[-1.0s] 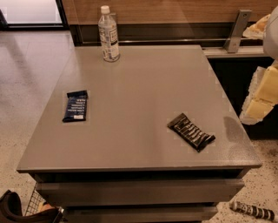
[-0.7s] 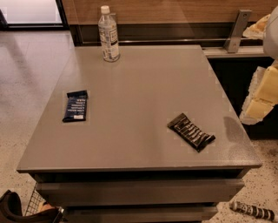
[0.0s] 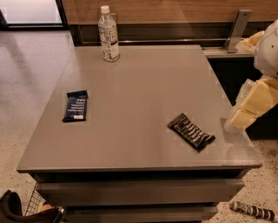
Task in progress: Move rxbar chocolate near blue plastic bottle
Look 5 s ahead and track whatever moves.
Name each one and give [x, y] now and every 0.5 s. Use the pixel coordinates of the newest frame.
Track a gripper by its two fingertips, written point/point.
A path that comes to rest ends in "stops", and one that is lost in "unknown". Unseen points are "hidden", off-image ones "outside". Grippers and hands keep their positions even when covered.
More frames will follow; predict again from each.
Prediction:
black chocolate RXBAR: [191, 132] [191, 132] [191, 132] [191, 132] [191, 132] [191, 132] [191, 132] [191, 132] [190, 130] [191, 128] [194, 122]
robot gripper: [228, 129]/[237, 46] [203, 154]/[227, 85] [181, 158]/[218, 105] [172, 149]/[214, 103] [165, 149]/[208, 108] [167, 152]/[211, 112] [169, 154]/[214, 115] [174, 150]/[211, 119] [183, 135]/[196, 122] [184, 132]/[197, 120] [187, 126]/[200, 114]

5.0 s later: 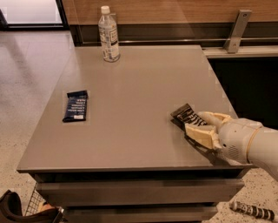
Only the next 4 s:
black chocolate RXBAR: [194, 122] [201, 86] [200, 56] [169, 50] [149, 48] [142, 48] [136, 49] [139, 59] [141, 68]
robot gripper: [187, 126]/[200, 114] [195, 90]/[208, 78] [195, 60]/[207, 47] [164, 52]/[175, 41] [145, 50]/[155, 40] [139, 49]/[148, 40] [134, 51]/[142, 41] [130, 57]/[148, 38] [126, 63]/[153, 35]

